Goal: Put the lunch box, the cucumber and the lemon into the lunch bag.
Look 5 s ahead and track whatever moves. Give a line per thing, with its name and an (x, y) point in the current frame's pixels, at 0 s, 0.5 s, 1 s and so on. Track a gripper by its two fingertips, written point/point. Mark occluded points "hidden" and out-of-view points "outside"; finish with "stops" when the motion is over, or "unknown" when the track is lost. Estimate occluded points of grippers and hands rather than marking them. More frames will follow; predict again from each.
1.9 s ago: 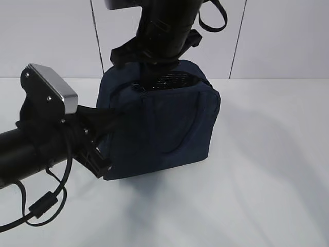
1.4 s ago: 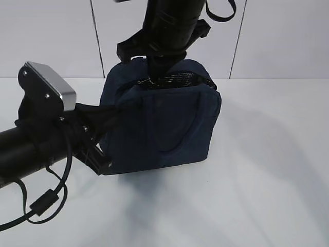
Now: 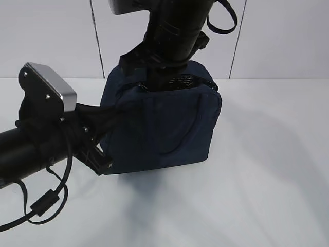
navy fabric lunch bag: (159, 117) (158, 120) (157, 122) (156, 124) (156, 125) (155, 126) stops
robot's left gripper: (122, 114)/(122, 115) (126, 118)/(126, 119) (128, 120)/(128, 121) (118, 102)/(135, 119) (68, 90)/(89, 100) (70, 99)/(87, 108) (75, 98)/(91, 108) (78, 85)/(92, 96) (96, 84)/(106, 95) (108, 90)/(117, 100) (114, 93)/(116, 96)
robot's right gripper: (156, 87)/(157, 87) (150, 85)/(151, 85) (145, 83)/(146, 83) (145, 83)/(146, 83) (146, 85)/(147, 85) (146, 86)/(147, 86) (145, 88)/(146, 88) (143, 90)/(144, 90) stops

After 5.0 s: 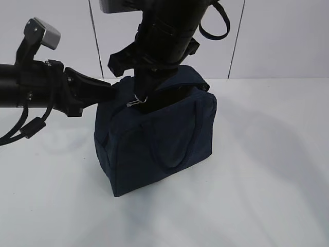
robot's left gripper: (114, 93)/(116, 96) (115, 96)/(117, 98) (117, 101)/(118, 101) (113, 101)/(113, 102) (113, 103)/(113, 103) (112, 103)/(112, 104) (109, 98)/(110, 98) stops
robot's right gripper: (142, 91)/(143, 91) (141, 91)/(142, 91) (141, 92)/(142, 91) (148, 90)/(149, 90) (149, 81)/(150, 81) (138, 89)/(139, 89) (136, 89)/(137, 89) (144, 86)/(145, 86) (152, 83)/(153, 83) (157, 81)/(157, 81) (158, 80)/(159, 79)

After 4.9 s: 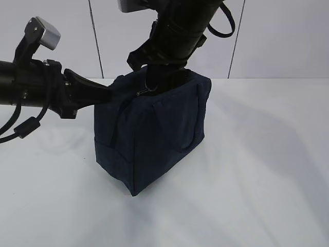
navy fabric lunch bag: (150, 126) (148, 125) (146, 123) (145, 122) (144, 121) (144, 122) (143, 122) stops
robot's left gripper: (109, 97)/(110, 98) (109, 97)/(109, 98) (108, 98)/(108, 99) (108, 99)/(108, 100) (109, 100)/(109, 100) (110, 100)/(110, 101) (110, 102)/(110, 102) (110, 104)/(110, 104) (110, 104)/(110, 104) (108, 94)/(115, 105) (91, 61)/(102, 73)
robot's right gripper: (157, 80)/(158, 80) (163, 76)/(164, 76) (176, 64)/(177, 63) (179, 44)/(180, 44) (182, 48)/(182, 48) (182, 53)/(183, 53) (182, 66)/(183, 66) (179, 80)/(180, 80) (177, 77)/(179, 78) (177, 61)/(192, 68) (182, 25)/(198, 32)

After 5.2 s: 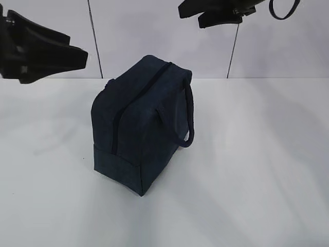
robot's left gripper: (75, 49)/(87, 63) (34, 25)/(35, 30) outside outside outside outside outside outside outside outside outside
robot's right gripper: (183, 15)/(200, 24) (175, 4)/(202, 7) outside outside outside stops

